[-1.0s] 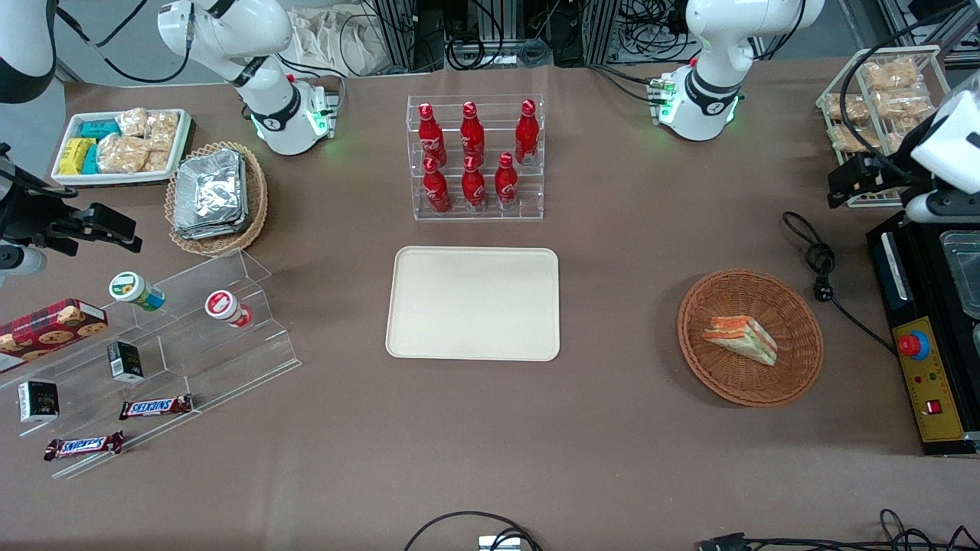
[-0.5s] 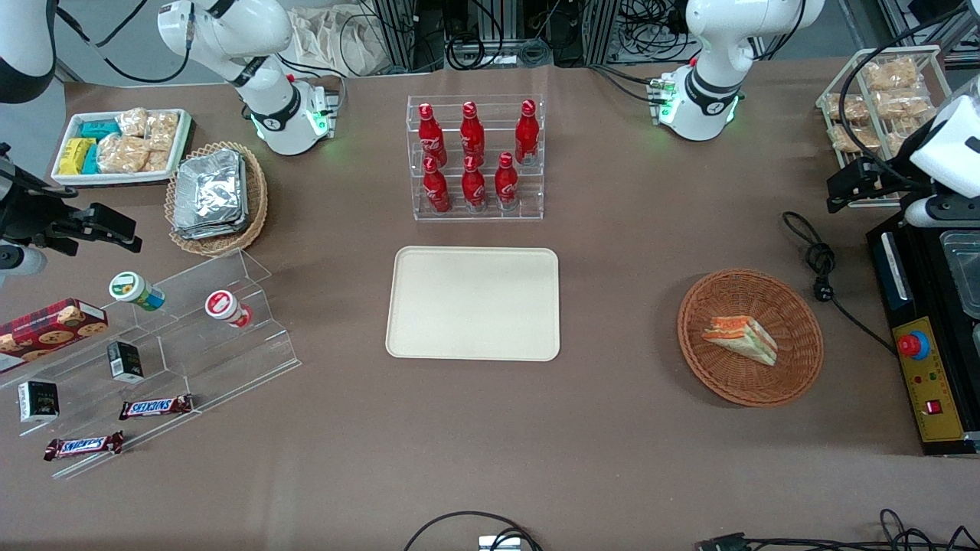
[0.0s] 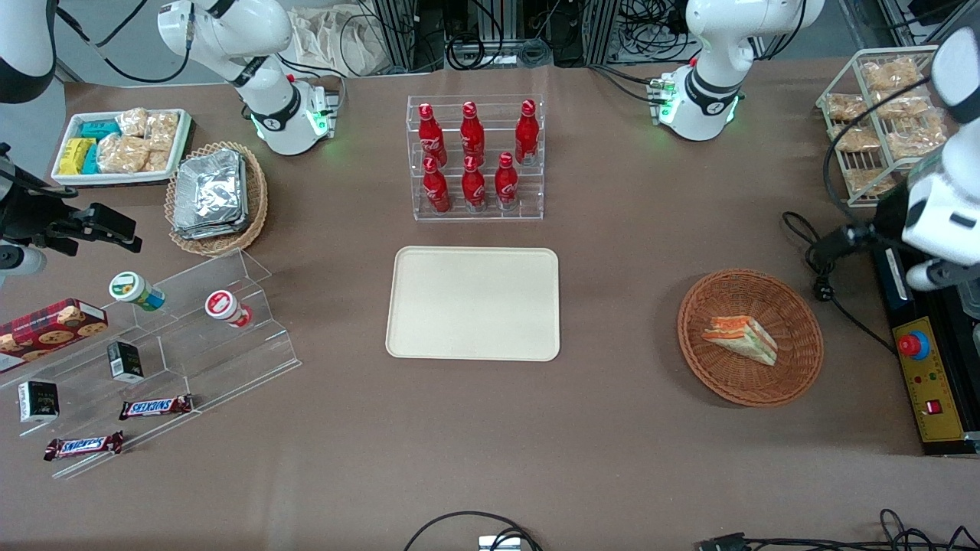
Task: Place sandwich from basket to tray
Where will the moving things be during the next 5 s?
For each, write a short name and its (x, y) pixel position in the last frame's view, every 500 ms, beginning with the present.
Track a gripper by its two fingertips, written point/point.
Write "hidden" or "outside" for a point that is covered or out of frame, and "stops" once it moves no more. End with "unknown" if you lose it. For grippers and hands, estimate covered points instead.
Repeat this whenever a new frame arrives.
wrapped triangular sandwich: (743, 337) (743, 337) (743, 337) (743, 337) (746, 337) (765, 320) (732, 299) (623, 293) (561, 302) (524, 317) (522, 315)
gripper: (821, 260)/(877, 244) (787, 335)/(803, 292) (757, 350)/(770, 308) (739, 346)/(753, 307) (739, 339)/(745, 323) (765, 322)/(768, 315) (764, 282)/(771, 275) (625, 252)/(635, 250) (530, 282)/(539, 282) (522, 301)/(529, 302) (510, 305)/(533, 309)

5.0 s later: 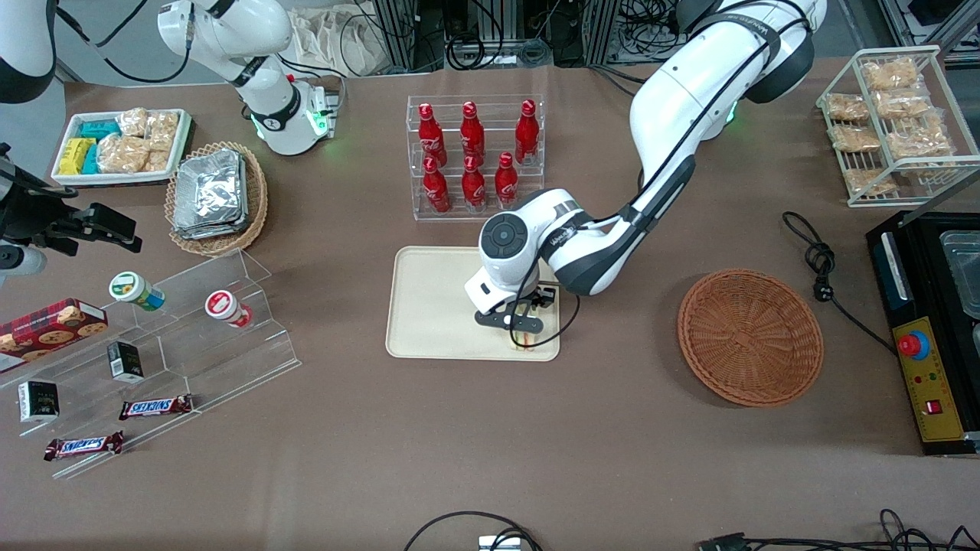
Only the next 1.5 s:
gripper: (513, 305)/(533, 307) (496, 308)/(537, 312) (527, 325)/(577, 320) (657, 311)/(713, 302)

